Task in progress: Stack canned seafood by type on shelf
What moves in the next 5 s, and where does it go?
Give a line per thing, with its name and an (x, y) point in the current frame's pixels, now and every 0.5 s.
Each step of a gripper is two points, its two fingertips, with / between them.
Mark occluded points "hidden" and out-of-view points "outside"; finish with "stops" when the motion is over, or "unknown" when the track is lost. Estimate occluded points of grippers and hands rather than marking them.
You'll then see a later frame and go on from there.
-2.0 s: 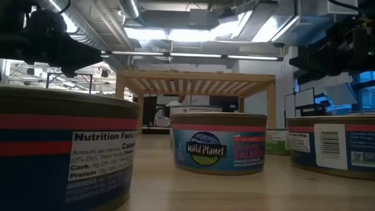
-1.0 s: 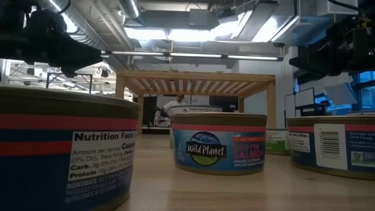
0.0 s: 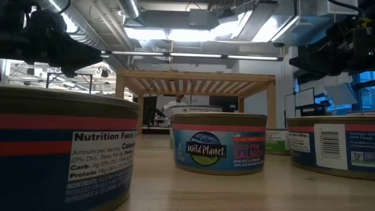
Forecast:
robot's left gripper: (104, 59)/(102, 54) (104, 60)/(102, 54) (104, 59)/(102, 53) (106, 50)/(104, 42) (126, 37)/(125, 28) (155, 35)/(156, 24) (177, 28)/(179, 16) (173, 55)/(178, 44) (166, 98)/(175, 88) (165, 114)/(175, 104) (164, 118)/(174, 109)
robot's right gripper: (289, 65)/(289, 66) (289, 65)/(289, 66) (289, 65)/(289, 66) (291, 61)/(286, 67) (294, 39)/(288, 49) (299, 23)/(290, 38) (287, 14)/(279, 28) (271, 27)/(264, 45) (262, 49)/(260, 69) (264, 77)/(264, 96) (255, 86)/(256, 104)

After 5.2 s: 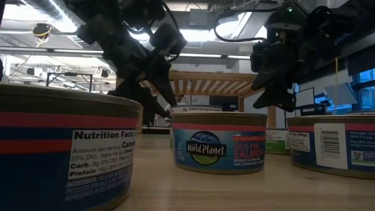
tuna can with white and teal label: (196, 116) (194, 113) (194, 112) (194, 112) (194, 112) (194, 112) (194, 112) (193, 110) (192, 108) (192, 107) (193, 105)
robot's left gripper: (166, 116)/(174, 109) (170, 112)/(170, 112) (170, 112)/(170, 112) (170, 113)/(170, 113) (169, 113)/(169, 113) (170, 113)/(170, 113) (169, 113)/(169, 113) stops
robot's right gripper: (252, 89)/(254, 107) (247, 85)/(249, 102) (247, 84)/(249, 102) (247, 63)/(235, 74) (243, 67)/(229, 67) (249, 90)/(233, 77) (240, 103)/(224, 85) (231, 113)/(214, 94) (228, 110)/(212, 89) (220, 120)/(205, 98) (215, 116)/(202, 94)

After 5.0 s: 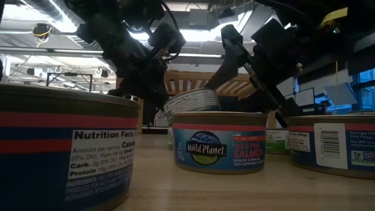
tuna can with white and teal label: (193, 104) (194, 101) (193, 94) (198, 78) (211, 49) (224, 19) (228, 41) (228, 58) (228, 68) (227, 71) (227, 71)
robot's left gripper: (167, 115)/(168, 115) (171, 112)/(171, 112) (170, 103)/(170, 103) (171, 69)/(171, 69) (171, 36)/(171, 36) outside outside (221, 21)/(221, 21) (228, 44)/(228, 44) (227, 55)/(227, 55) (234, 49)/(234, 49)
robot's right gripper: (215, 116)/(202, 94) (213, 112)/(205, 98) (211, 109)/(203, 95) (217, 86)/(211, 71) (223, 55)/(221, 42) (236, 22)/(236, 12) (233, 48)/(232, 41) (237, 58)/(236, 52) (236, 74)/(234, 68) stops

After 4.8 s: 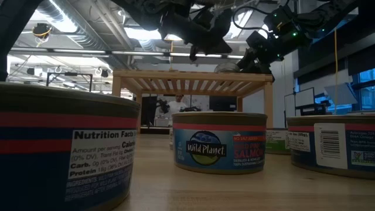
robot's left gripper: (232, 51)/(232, 51) (235, 48)/(235, 48) (227, 59)/(227, 59) (227, 59)/(227, 59) (225, 64)/(225, 64) (225, 64)/(225, 64) (224, 65)/(224, 65) (225, 65)/(225, 64) (228, 37)/(228, 37) (229, 18)/(229, 18) (220, 9)/(220, 9)
robot's right gripper: (235, 75)/(233, 70) (235, 75)/(233, 70) (235, 75)/(233, 69) (233, 71)/(230, 64) (233, 73)/(231, 66) (235, 76)/(231, 66) (238, 79)/(236, 69) (244, 82)/(242, 71) (246, 76)/(245, 65) (234, 64)/(232, 52) (243, 57)/(237, 42)

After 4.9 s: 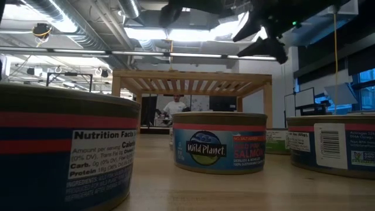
robot's left gripper: (222, 11)/(222, 11) (184, 43)/(192, 34) (159, 87)/(171, 80) (156, 105)/(168, 98) (160, 113)/(172, 105) (164, 134)/(177, 127) (169, 135)/(175, 131) (172, 133)/(172, 133) (177, 132)/(177, 132) (181, 130)/(181, 130) (182, 127)/(182, 127)
robot's right gripper: (239, 56)/(234, 42) (272, 48)/(255, 34) (307, 50)/(271, 36) (295, 68)/(259, 51) (275, 89)/(245, 67) (259, 117)/(232, 90) (241, 115)/(219, 91) (243, 117)/(219, 93) (243, 117)/(219, 94) (243, 117)/(219, 93) (247, 116)/(222, 92)

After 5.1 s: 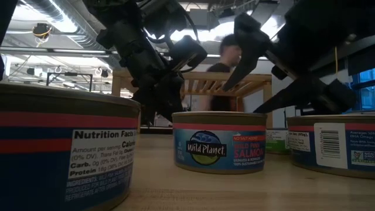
green Bumble Bee tuna can: hidden hidden hidden hidden (214, 111) (225, 98) (231, 88) (237, 77) (242, 63) (248, 41) (254, 22)
robot's left gripper: (183, 126)/(183, 126) (184, 124)/(184, 124) (185, 121)/(185, 121) (186, 109)/(186, 109) (189, 106)/(189, 106) (201, 92)/(201, 92) (208, 83)/(208, 83) (212, 78)/(212, 78) (214, 77)/(219, 67) (213, 28)/(216, 16) outside
robot's right gripper: (251, 116)/(225, 90) (252, 115)/(227, 89) (252, 116)/(228, 90) (250, 115)/(227, 89) (256, 112)/(232, 84) (260, 100)/(240, 71) (263, 100)/(243, 70) (254, 89)/(241, 68) (251, 78)/(243, 63) (254, 49)/(249, 36) (260, 30)/(258, 19)

